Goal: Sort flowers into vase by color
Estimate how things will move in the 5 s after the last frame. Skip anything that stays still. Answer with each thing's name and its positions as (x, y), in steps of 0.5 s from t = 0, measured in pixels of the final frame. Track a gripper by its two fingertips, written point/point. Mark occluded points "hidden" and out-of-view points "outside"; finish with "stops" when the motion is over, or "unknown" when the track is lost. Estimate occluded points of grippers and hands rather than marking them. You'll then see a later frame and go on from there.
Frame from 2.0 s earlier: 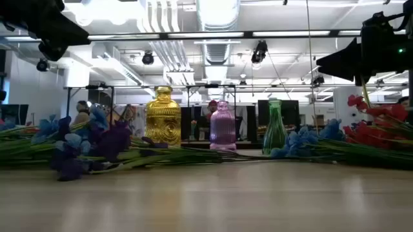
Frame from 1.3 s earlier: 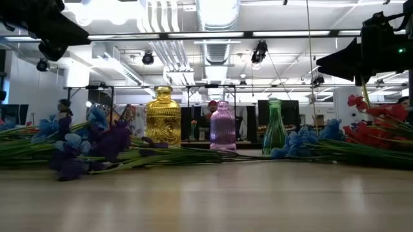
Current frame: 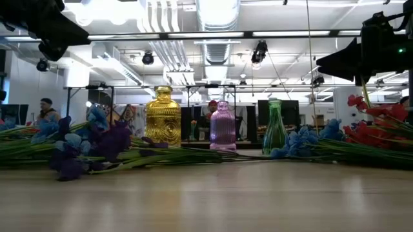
robot's left gripper: (91, 43)/(90, 39) (91, 43)/(90, 39) (91, 43)/(90, 39) (96, 32)/(96, 26) outside outside outside outside outside outside outside
robot's right gripper: (316, 71)/(318, 76) (316, 71)/(318, 76) (316, 71)/(318, 76) (316, 67)/(318, 77) (316, 43)/(317, 56) (308, 37)/(312, 50) (303, 34)/(308, 43) (299, 24)/(301, 37) (284, 29)/(286, 44) (263, 36)/(260, 47) (236, 55)/(233, 64)

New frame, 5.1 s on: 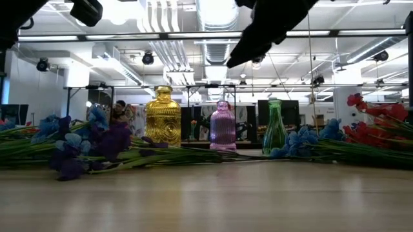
purple flower bunch: (132, 153) (132, 153) (132, 153) (134, 151) (139, 149) (145, 120) (153, 73) (184, 6) hidden hidden hidden
blue flower bunch: (339, 148) (339, 148) (339, 148) (339, 148) (338, 148) (341, 145) (347, 138) (343, 142) (328, 150) stops
robot's right gripper: (230, 57)/(226, 66) (212, 103)/(207, 105) (202, 155)/(199, 149) (199, 157)/(198, 154) (199, 156)/(199, 155) (198, 145)/(198, 145) (199, 88)/(199, 89) (201, 20)/(201, 20) outside/(206, 0) outside outside

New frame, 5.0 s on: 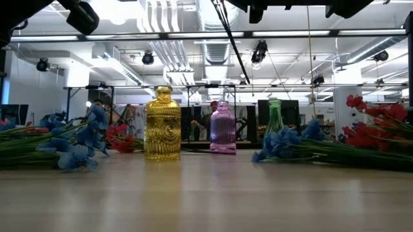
purple flower bunch: hidden hidden hidden hidden hidden hidden hidden hidden (156, 3) (153, 17) (149, 30)
robot's right gripper: outside outside outside outside outside outside outside outside outside outside/(155, 3) (144, 16)/(151, 23)

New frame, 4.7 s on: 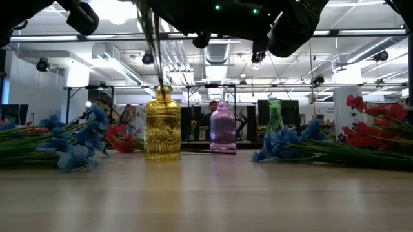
purple flower bunch: (151, 26) (148, 33) (145, 37) stops
blue flower bunch: (48, 146) (48, 146) (48, 146) (48, 146) (48, 146) (48, 146) (49, 146) (50, 146) (49, 101) (116, 1) hidden
robot's left gripper: outside outside (41, 21)/(38, 7) outside outside outside outside outside outside outside outside
robot's right gripper: (149, 2)/(154, 8) (145, 21)/(154, 29) (169, 21)/(176, 28) (195, 26)/(199, 33) (217, 14)/(219, 24) outside/(230, 11) outside/(231, 7) outside/(231, 7) outside/(234, 4) outside/(253, 6) outside

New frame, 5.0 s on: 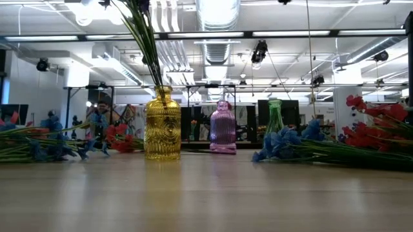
blue flower bunch: hidden hidden hidden hidden hidden (226, 6) (225, 14) (225, 24) (225, 34) (225, 35) (226, 57)
robot's right gripper: outside outside outside outside outside (220, 7)/(221, 8) (212, 47)/(213, 48) (218, 48)/(218, 49) (220, 51)/(220, 52) (220, 50)/(220, 51) (221, 60)/(224, 63)

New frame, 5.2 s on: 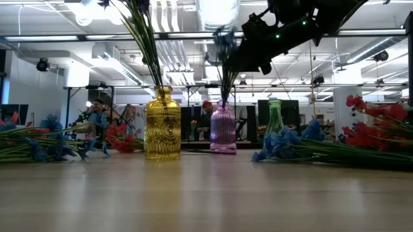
robot's left gripper: outside (6, 3)/outside (3, 15)/outside (7, 17)/(0, 5) (9, 17)/(4, 6) (9, 18)/(4, 6) (10, 11)/outside outside outside outside outside
robot's right gripper: (225, 65)/(230, 70) (253, 64)/(258, 73) (261, 31)/(265, 44) (253, 6)/(259, 18) (253, 8)/(260, 12) (312, 32)/(318, 38) (370, 28)/(376, 39) outside outside outside outside

